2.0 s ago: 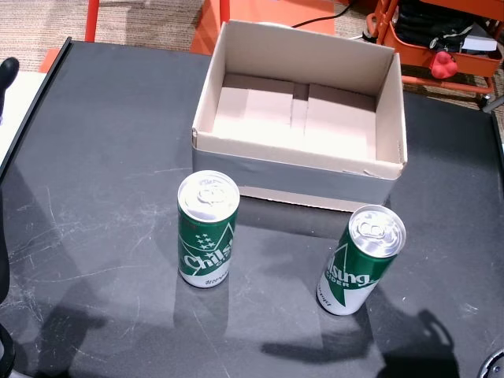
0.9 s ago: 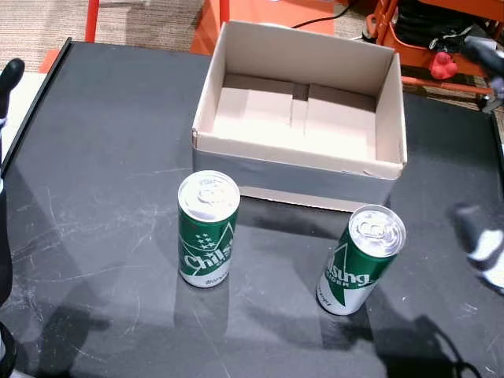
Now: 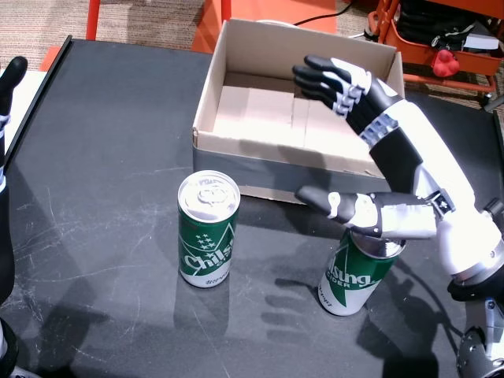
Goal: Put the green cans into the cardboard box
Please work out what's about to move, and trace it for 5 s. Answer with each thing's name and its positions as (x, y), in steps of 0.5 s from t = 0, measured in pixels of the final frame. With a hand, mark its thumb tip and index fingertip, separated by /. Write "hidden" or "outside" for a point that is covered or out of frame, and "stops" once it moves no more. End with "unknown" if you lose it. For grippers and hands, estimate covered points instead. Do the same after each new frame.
green soda can: (360, 261) (360, 261) (360, 261) (360, 261) (360, 261) (360, 261) (352, 261) (344, 261) (334, 265) (327, 262) (321, 257)
right robot hand: (298, 193)/(306, 59) (323, 204)/(323, 80) (336, 212)/(329, 99) (338, 245)/(325, 138) (338, 271)/(322, 166) (338, 276)/(322, 177) (321, 276)/(308, 182) (308, 274)/(293, 183) (290, 282)/(279, 194) (280, 282)/(272, 199) (273, 280)/(267, 203)

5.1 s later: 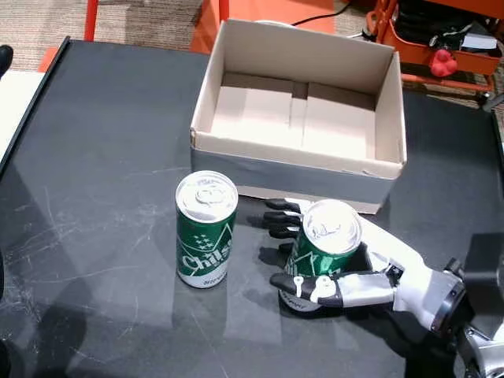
green soda can: (320, 256) (314, 252) (308, 249) (311, 238) (313, 230) hidden hidden hidden hidden (337, 35) (348, 57)
right robot hand: (272, 280)/(266, 203) (269, 263)/(262, 202) (268, 239)/(258, 205) (271, 229)/(271, 197) (281, 199)/(289, 172) (315, 89)/(325, 77) (340, 4)/(352, 0) (327, 23)/(342, 0) (314, 42)/(331, 0) (305, 61)/(324, 3) (317, 81)/(328, 20)

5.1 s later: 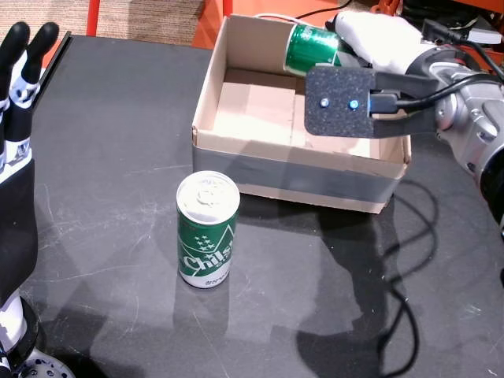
green soda can: (350, 61) (352, 83) (340, 134) (339, 135) (342, 135) (339, 135) (335, 136) (332, 137) (337, 135) stops
left robot hand: (0, 252)/(0, 38) (0, 252)/(0, 38) (0, 252)/(0, 38) (0, 260)/(0, 46) (0, 268)/(0, 51) (77, 332)/(68, 64) (125, 343)/(100, 71) (162, 316)/(130, 72) (203, 214)/(198, 66) (240, 183)/(227, 79) (247, 190)/(234, 85)
right robot hand: (319, 85)/(329, 24) (319, 102)/(315, 45) (311, 106)/(321, 43) (296, 98)/(296, 19) (272, 0)/(303, 0) (363, 48)/(391, 0) outside outside outside outside outside

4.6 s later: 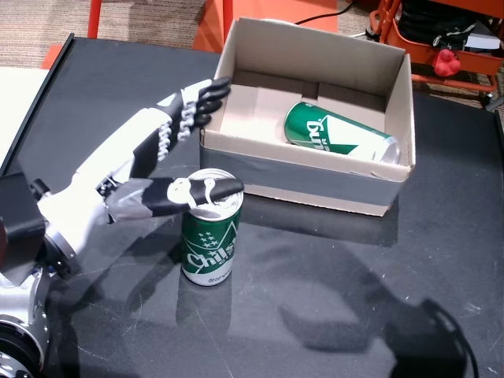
left robot hand: (243, 185)/(230, 80) (248, 192)/(235, 87) (252, 197)/(235, 89) (270, 171)/(244, 42) (301, 154)/(255, 3) (295, 312)/(324, 117) (279, 332)/(320, 159) (274, 298)/(303, 124) (271, 260)/(289, 77) (268, 247)/(280, 73) (264, 250)/(276, 99)
right robot hand: outside outside outside (490, 231)/(486, 52) (493, 216)/(479, 50) (502, 215)/(488, 40) (502, 217)/(490, 44) (495, 209)/(482, 43) (485, 200)/(473, 40) (487, 203)/(475, 45) (499, 213)/(484, 57)

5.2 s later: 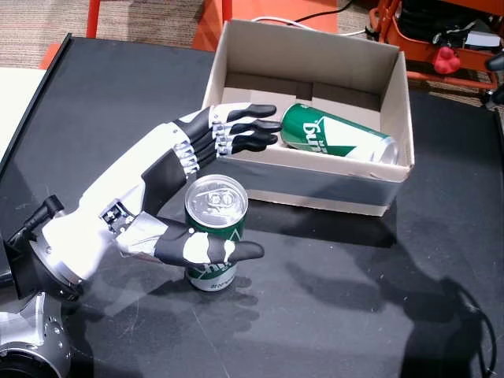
green soda can: (214, 233) (216, 233) (228, 241) (232, 243) (233, 243) (238, 251) (244, 261) (248, 266) (254, 274) (247, 265) (221, 240)
left robot hand: (262, 251)/(275, 109) (265, 252)/(277, 113) (279, 268)/(290, 143) (281, 266)/(285, 158) (278, 269)/(281, 165) (280, 280)/(287, 184) (283, 291)/(295, 205) (283, 298)/(298, 215) (288, 313)/(306, 235) (284, 291)/(299, 235) (262, 236)/(269, 217)

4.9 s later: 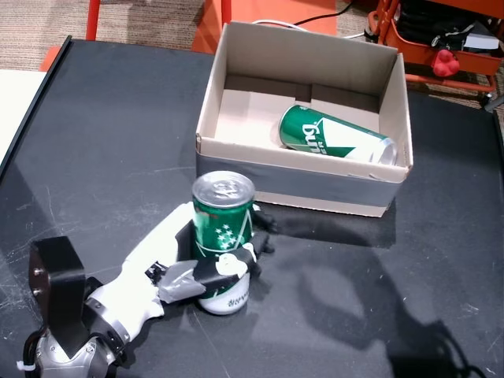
green soda can: (224, 243) (210, 230) (163, 81) hidden hidden (264, 77) (266, 97) (261, 101) (258, 99) (260, 110) (256, 108)
left robot hand: (265, 237)/(272, 220) (247, 231)/(257, 205) (205, 88)/(213, 56) (221, 14)/(224, 3) (247, 46)/(263, 20) (264, 110)/(298, 50) (266, 127)/(300, 70) (264, 134)/(294, 73) (271, 140)/(286, 70) (280, 147)/(276, 83) (294, 125)/(278, 55)
right robot hand: outside outside (479, 158)/(476, 24) (480, 126)/(458, 17) (487, 117)/(445, 18) (498, 132)/(437, 19) (502, 163)/(427, 3) (502, 182)/(416, 0) (502, 218)/(413, 0) (493, 236)/(411, 0) (468, 206)/(404, 0)

